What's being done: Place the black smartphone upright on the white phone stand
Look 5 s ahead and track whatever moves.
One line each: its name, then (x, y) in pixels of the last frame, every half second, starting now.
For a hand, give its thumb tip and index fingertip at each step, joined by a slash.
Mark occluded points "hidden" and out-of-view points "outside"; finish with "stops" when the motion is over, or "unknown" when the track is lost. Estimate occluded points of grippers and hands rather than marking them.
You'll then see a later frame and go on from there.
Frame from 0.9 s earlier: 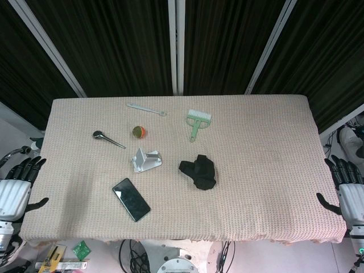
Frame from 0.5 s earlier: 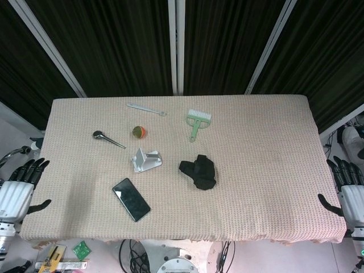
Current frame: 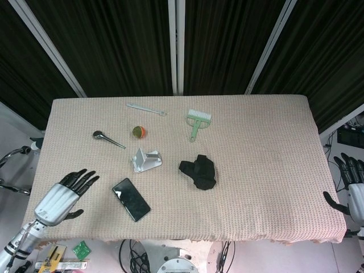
black smartphone: (131, 200) (131, 200) (131, 200) (131, 200) (131, 200) (131, 200) (130, 200) (131, 197) (125, 186) (122, 172) (129, 160)
left robot hand: (83, 210)/(99, 177) (112, 221)/(136, 195) (123, 218)/(149, 193) (126, 216)/(150, 192) (125, 217)/(149, 194) (126, 217)/(146, 197) (126, 216)/(145, 198) (128, 213)/(144, 195) (128, 201)/(137, 180) (128, 184)/(127, 161) (134, 169)/(129, 151)
right robot hand: (324, 192)/(334, 157) (324, 190)/(334, 155) (328, 191)/(339, 156) (330, 191)/(343, 156) stops

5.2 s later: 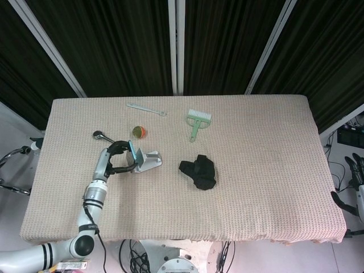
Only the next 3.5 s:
black smartphone: (131, 155) (138, 152) (138, 152) (139, 153) stops
left robot hand: (136, 164)/(130, 147) (143, 161)/(137, 146) (144, 160)/(139, 145) (145, 161)/(140, 146) (145, 162)/(139, 143) (141, 164)/(134, 137) (120, 177)/(115, 145) (73, 196)/(73, 163)
right robot hand: (332, 192)/(345, 157) (333, 192)/(346, 157) (334, 193)/(348, 158) (335, 194)/(348, 158) (335, 194)/(348, 159) (335, 193)/(348, 158) (331, 193)/(343, 159) (324, 196)/(335, 162)

